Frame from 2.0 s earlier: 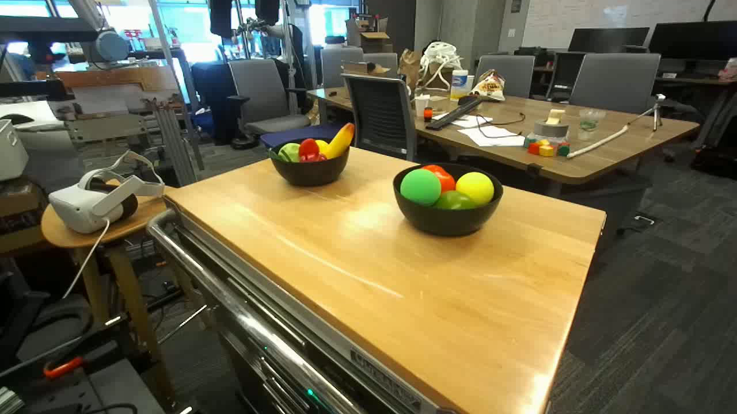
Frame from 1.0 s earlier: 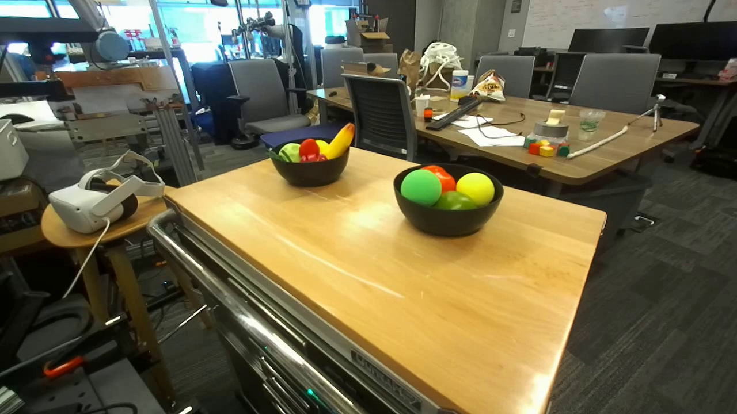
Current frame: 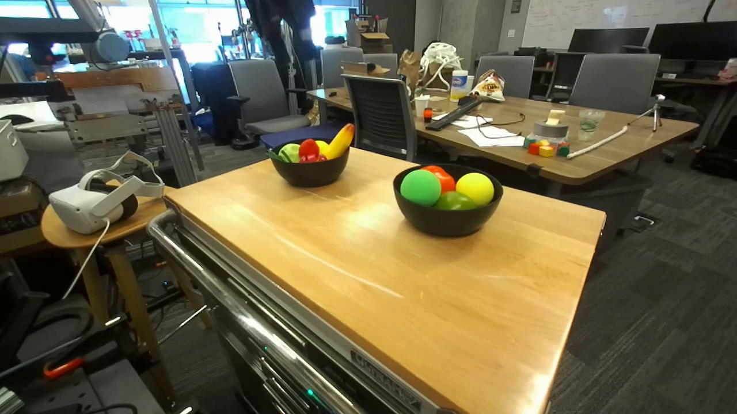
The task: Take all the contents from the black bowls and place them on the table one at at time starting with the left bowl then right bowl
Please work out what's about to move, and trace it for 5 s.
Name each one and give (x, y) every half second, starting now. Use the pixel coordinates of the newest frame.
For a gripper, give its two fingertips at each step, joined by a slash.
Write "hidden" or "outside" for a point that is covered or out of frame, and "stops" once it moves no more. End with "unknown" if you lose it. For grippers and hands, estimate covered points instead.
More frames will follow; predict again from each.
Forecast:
red plush strawberry: (309, 149) (309, 149) (309, 149) (309, 149) (311, 149) (312, 148) (311, 148) (310, 148) (298, 143) (285, 136) (277, 171)
gripper: (312, 57)/(287, 63) (332, 116)/(310, 110) (317, 139)/(290, 125) (312, 151)/(281, 138) (309, 157)/(286, 149) (312, 154)/(304, 152) (328, 141)/(301, 134) (329, 149)/(299, 140) (319, 159)/(302, 153) (302, 132)/(286, 127) (276, 196)/(266, 189)

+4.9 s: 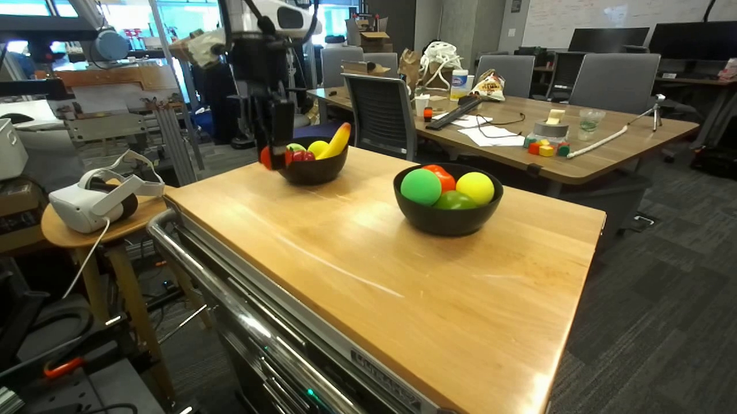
red plush strawberry: (273, 158) (286, 204) (297, 209) stops
light green toy cabbage: (294, 158) (294, 158) (294, 158) (294, 158) (294, 158) (296, 155) (304, 155) (314, 156) (322, 158) stops
yellow toy lemon: (320, 153) (320, 153) (320, 153) (320, 153) (320, 153) (322, 149) (328, 154) (335, 161) (341, 167) stops
yellow-orange toy banana: (335, 145) (335, 145) (335, 145) (335, 145) (335, 145) (337, 142) (335, 148) (332, 156) (329, 163) stops
gripper: (279, 172)/(267, 166) (287, 219)/(279, 210) (298, 225)/(284, 211) (296, 142)/(272, 137) (288, 136)/(258, 133) (295, 159)/(267, 156) (289, 158)/(279, 158) (287, 155)/(284, 155) stops

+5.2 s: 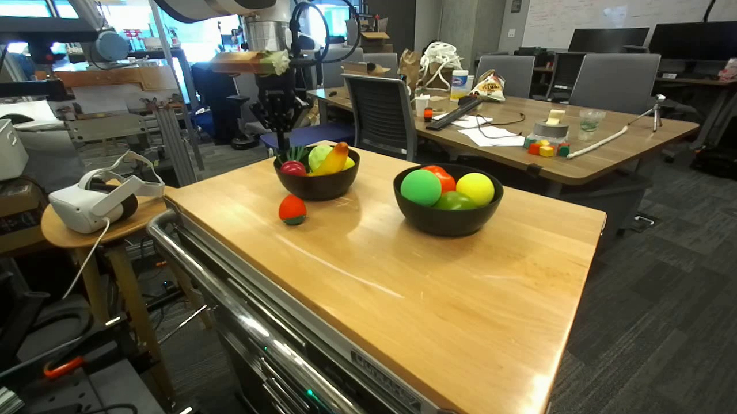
gripper: (286, 151)/(286, 151) (292, 134)/(290, 135) (284, 86)/(282, 87) (295, 95)/(279, 100) (309, 121)/(272, 126) (305, 141)/(274, 143) (298, 151)/(288, 151) (298, 150)/(295, 150) (295, 123)/(293, 124) (288, 100)/(285, 101) (313, 116)/(289, 120)

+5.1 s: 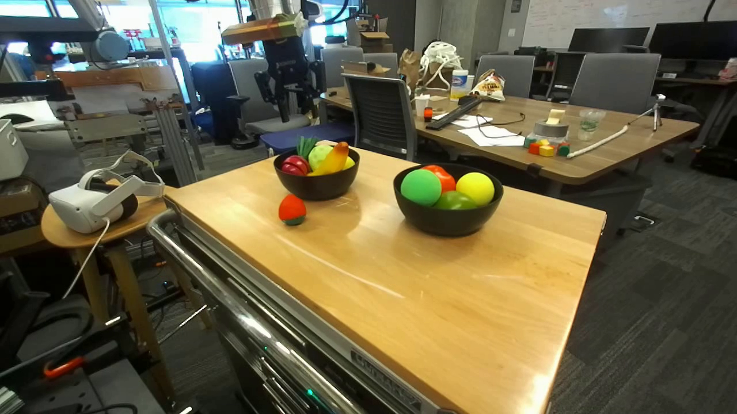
plush radish with green leaves: (298, 161) (298, 161) (298, 162) (299, 159) (305, 149) (304, 132) (293, 116) (289, 131) (289, 148) stops
gripper: (316, 118)/(289, 123) (321, 135)/(284, 139) (312, 148)/(294, 149) (304, 149)/(303, 149) (307, 142)/(304, 143) (308, 109)/(306, 110) (294, 83)/(291, 83) (290, 118)/(288, 118) (296, 130)/(286, 131) (305, 104)/(275, 112) (327, 104)/(293, 112)

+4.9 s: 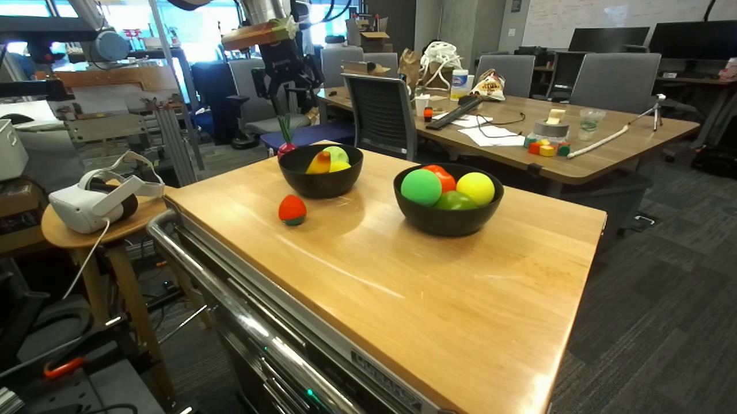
light green toy cabbage: (334, 159) (334, 159) (334, 159) (334, 158) (335, 154) (335, 151) (312, 92) (308, 116) (312, 139) stops
gripper: (316, 108)/(282, 116) (348, 95)/(313, 104) (347, 134)/(312, 135) (344, 153)/(312, 153) (339, 162)/(319, 161) (335, 155)/(325, 155) (314, 86)/(307, 87) (309, 112)/(305, 113) (316, 136)/(311, 138) (324, 114)/(300, 120) (334, 80)/(299, 86)

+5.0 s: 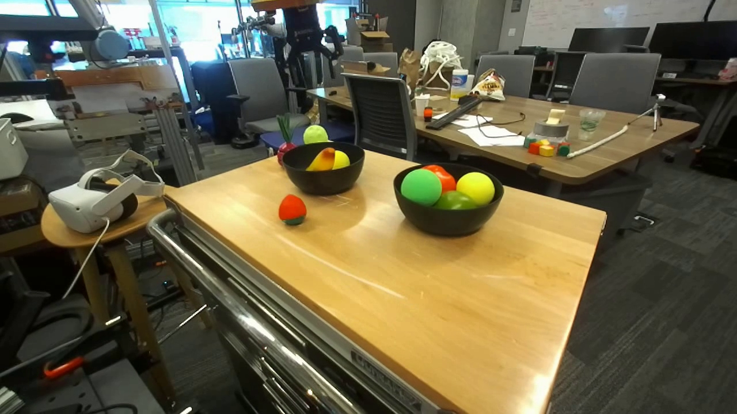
yellow toy lemon: (336, 164) (336, 164) (336, 164) (336, 164) (336, 164) (336, 164) (335, 164) (336, 163) (330, 150) (302, 122) (254, 146)
gripper: (334, 80)/(299, 86) (346, 56)/(312, 57) (339, 54)/(305, 57) (329, 84)/(296, 82) (327, 122)/(296, 114) (336, 152)/(308, 143) (343, 175)/(314, 164) (341, 175)/(324, 168) (340, 169)/(325, 165) (301, 119)/(286, 119) (221, 150)/(207, 149)

